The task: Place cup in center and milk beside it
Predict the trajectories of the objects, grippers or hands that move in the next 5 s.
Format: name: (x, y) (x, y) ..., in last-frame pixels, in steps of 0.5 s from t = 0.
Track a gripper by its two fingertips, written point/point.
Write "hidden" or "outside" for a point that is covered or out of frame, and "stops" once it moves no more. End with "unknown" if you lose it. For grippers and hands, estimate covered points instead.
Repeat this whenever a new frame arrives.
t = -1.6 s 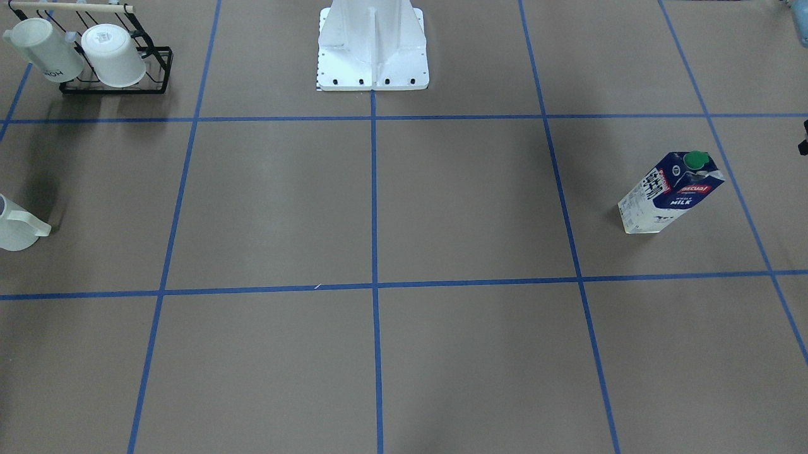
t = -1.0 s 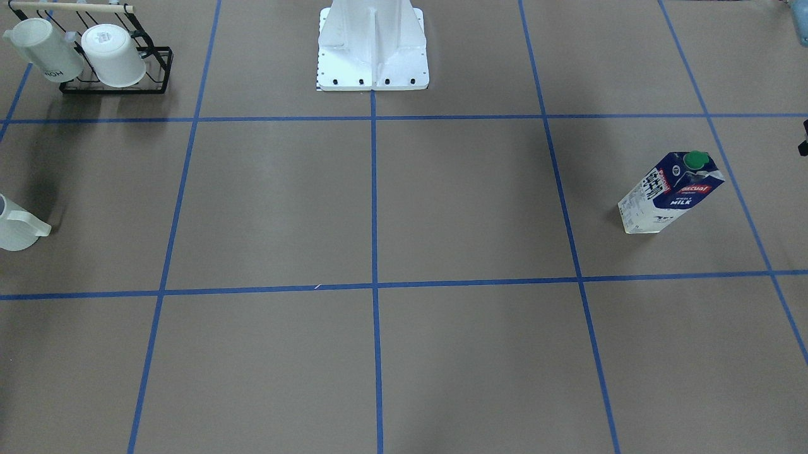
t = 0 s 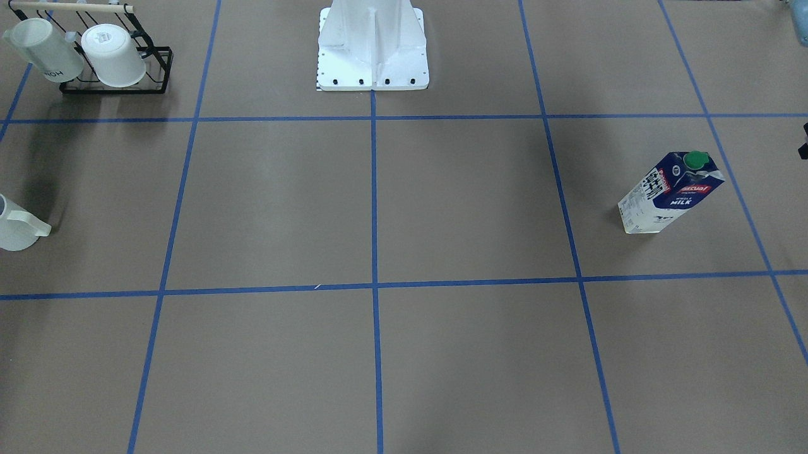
white mug with handle: (15, 224) (15, 224) (15, 224) (15, 224) (15, 224) (16, 224) (16, 224) (106, 227) (196, 229) (281, 233) (337, 250)
robot's right gripper: outside outside outside outside outside (3, 213)/outside outside (9, 219)/(7, 219) (116, 233)/(114, 234) (259, 235)/(256, 236) (322, 258)/(320, 258)

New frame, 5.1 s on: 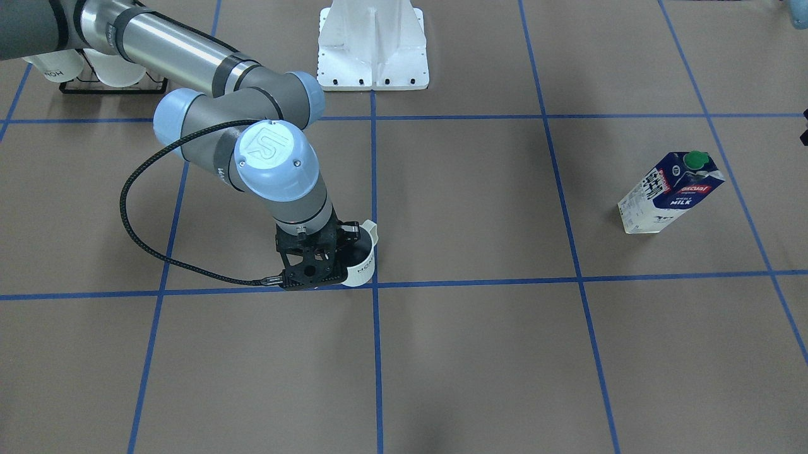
robot's left gripper: outside/(807, 143) outside/(807, 142) outside/(807, 142) outside/(806, 141) outside/(772, 149) (746, 166)/(702, 169) (731, 173)/(687, 177) (721, 176)/(676, 179) (721, 178)/(676, 180) (715, 181)/(671, 184) (707, 183)/(665, 185)
robot's right gripper: (331, 258)/(329, 259) (345, 255)/(342, 255) (352, 256)/(349, 256) (369, 254)/(339, 256) (311, 242)/(257, 245) (201, 247)/(148, 249) (169, 252)/(115, 255) (149, 251)/(96, 254) (127, 246)/(74, 248) (111, 241)/(57, 242) (38, 217)/outside

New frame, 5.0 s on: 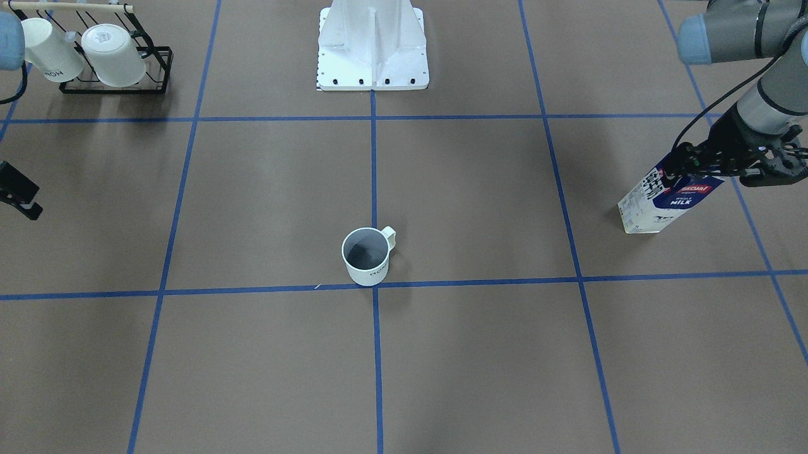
blue and white milk carton: (669, 193) (644, 208) (619, 223) (588, 237) (526, 247) (464, 257) (420, 264) (422, 267) stops
robot's left gripper: (707, 183)/(665, 185) (703, 185)/(666, 187) (683, 197)/(652, 197) (615, 229)/(579, 230) (480, 261)/(443, 262) (443, 259)/(408, 260) (445, 260)/(409, 261) (460, 260)/(405, 262) (531, 246)/(475, 247) (699, 212)/(640, 207) outside/(762, 168)
robot's right gripper: (38, 217)/outside outside outside outside outside outside outside outside outside outside outside

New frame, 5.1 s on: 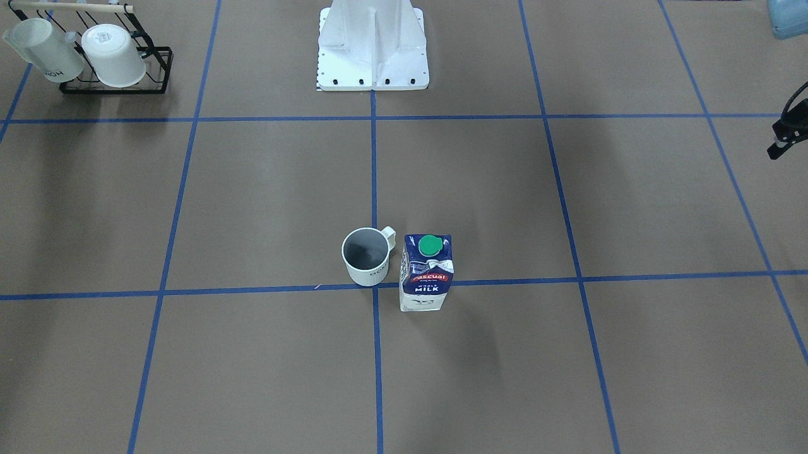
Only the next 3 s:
robot's left gripper: outside/(772, 158) outside/(780, 146) outside/(770, 145) (786, 147)/(736, 142) stops

